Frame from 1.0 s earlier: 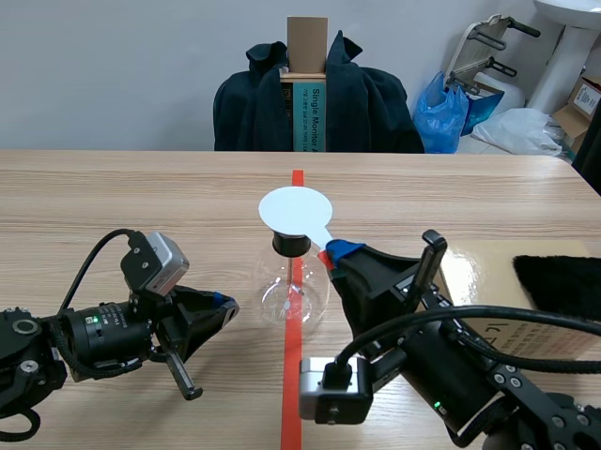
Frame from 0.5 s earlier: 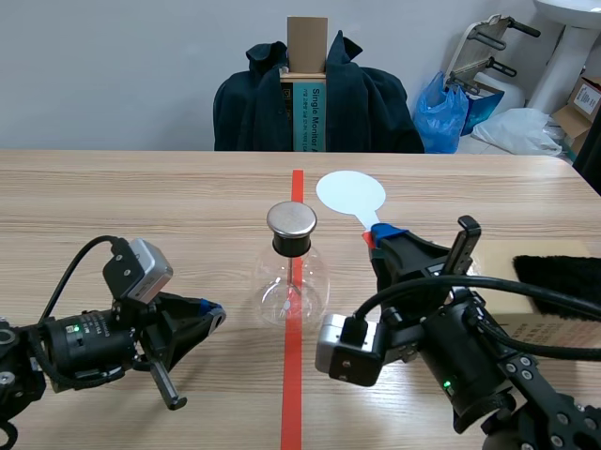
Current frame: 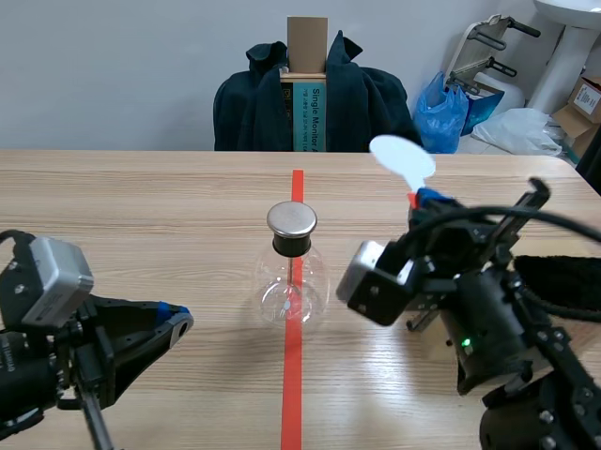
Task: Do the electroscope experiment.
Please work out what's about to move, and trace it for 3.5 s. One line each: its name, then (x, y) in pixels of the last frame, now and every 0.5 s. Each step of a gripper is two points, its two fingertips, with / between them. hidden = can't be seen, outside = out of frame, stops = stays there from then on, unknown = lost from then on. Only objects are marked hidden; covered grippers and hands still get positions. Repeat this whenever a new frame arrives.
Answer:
white round paddle with red tab: (405, 163) hidden (511, 247) (507, 265) (504, 283) (502, 291) stops
robot's left gripper: (186, 317)/(186, 317) (120, 270)/(170, 364) (91, 247)/(156, 345) stops
robot's right gripper: (419, 198)/(420, 197) outside (547, 287)/(548, 286) (533, 321)/(540, 312) (519, 345)/(565, 288) outside (528, 172)/outside (482, 144)/(577, 74)

